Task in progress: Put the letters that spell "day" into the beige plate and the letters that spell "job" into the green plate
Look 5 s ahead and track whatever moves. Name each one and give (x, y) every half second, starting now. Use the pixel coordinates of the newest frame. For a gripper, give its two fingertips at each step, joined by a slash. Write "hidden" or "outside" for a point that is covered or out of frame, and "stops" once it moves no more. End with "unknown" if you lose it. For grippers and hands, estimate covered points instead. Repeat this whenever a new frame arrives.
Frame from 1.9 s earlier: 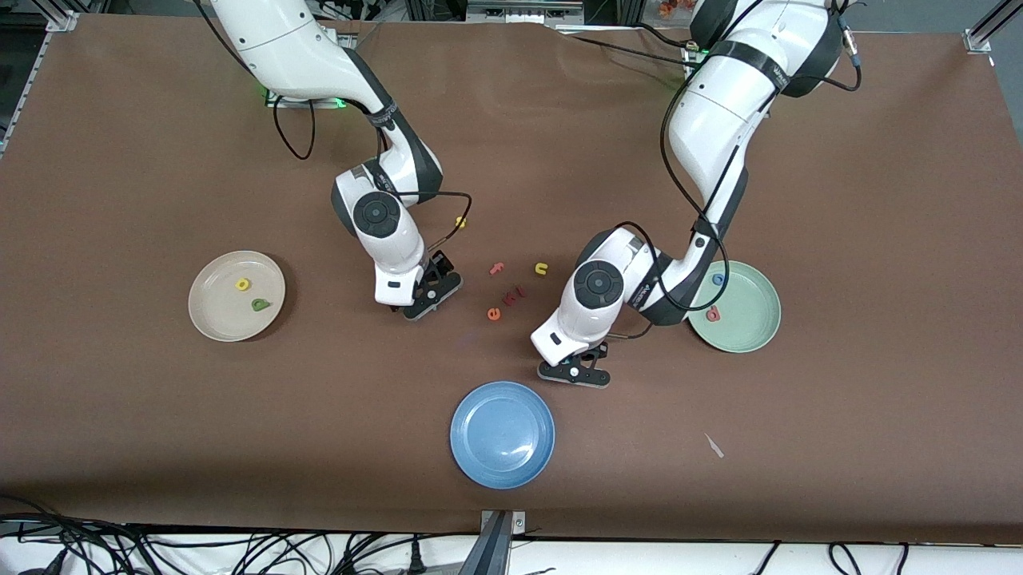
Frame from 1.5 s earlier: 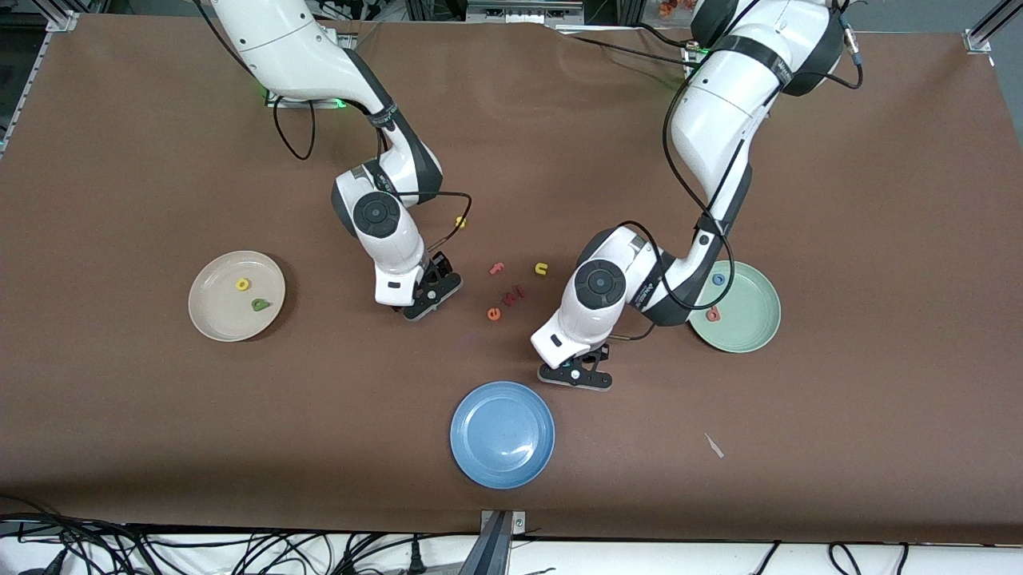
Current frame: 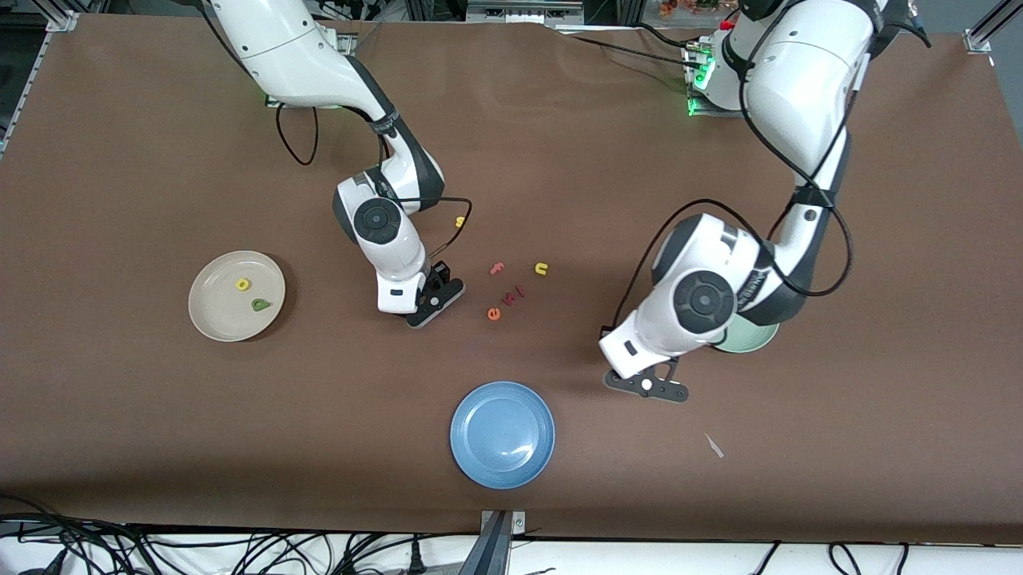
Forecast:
robot's left gripper: (624, 349)/(628, 350) (658, 333)/(662, 335) (688, 332)/(692, 333) (684, 331)/(688, 332) (681, 330)/(685, 331) (682, 330)/(685, 331) (682, 330)/(686, 331) (689, 331)/(693, 332) (703, 333)/(706, 334) (733, 318)/(737, 319) (746, 310)/(750, 312)
robot's right gripper: (418, 313)/(437, 298) (421, 311)/(435, 301) (424, 310)/(433, 303) (425, 310)/(433, 303) (418, 307)/(427, 300) (385, 309)/(395, 303) (328, 312)/(339, 307) (289, 303)/(301, 299) (254, 297)/(265, 293) (243, 298)/(267, 289) (236, 295)/(279, 280)

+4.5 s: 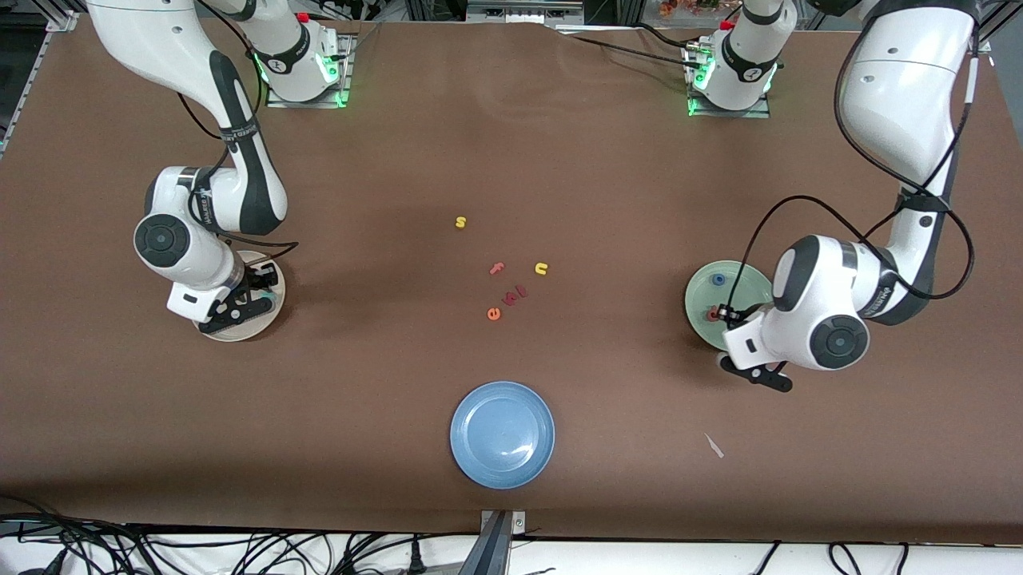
robot's left gripper: (731, 319)/(735, 321) (747, 311)/(751, 312) (739, 304)/(744, 306) (730, 299)/(756, 309) (750, 310)/(796, 327) (744, 317)/(795, 339) (775, 296)/(832, 319) (806, 291)/(867, 312) (831, 256)/(900, 278) (810, 222)/(873, 235) (832, 232)/(896, 240)
robot's right gripper: (244, 298)/(266, 290) (235, 296)/(278, 281) (256, 282)/(301, 272) (267, 275)/(315, 267) (268, 254)/(320, 247) (253, 247)/(307, 240) (233, 246)/(286, 240) (195, 243)/(249, 238) (142, 231)/(202, 229) (106, 224)/(169, 224) (84, 190)/(149, 190)

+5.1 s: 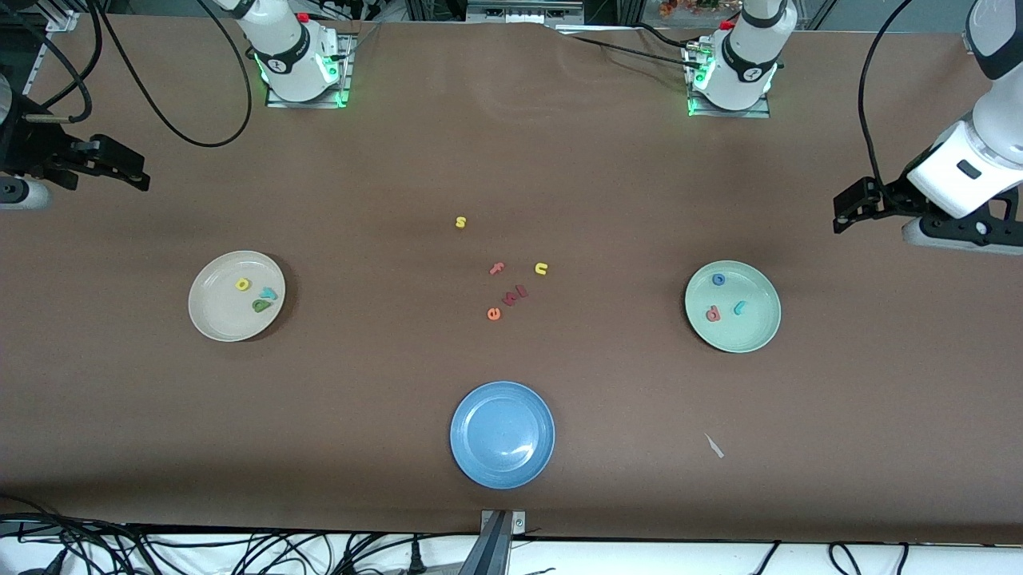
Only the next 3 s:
robot's left gripper: (836, 228)/(900, 235) (832, 199)/(895, 206) (841, 179)/(906, 186) (843, 176)/(908, 183) (840, 188)/(906, 196) (837, 197)/(903, 205) (836, 198)/(901, 207)

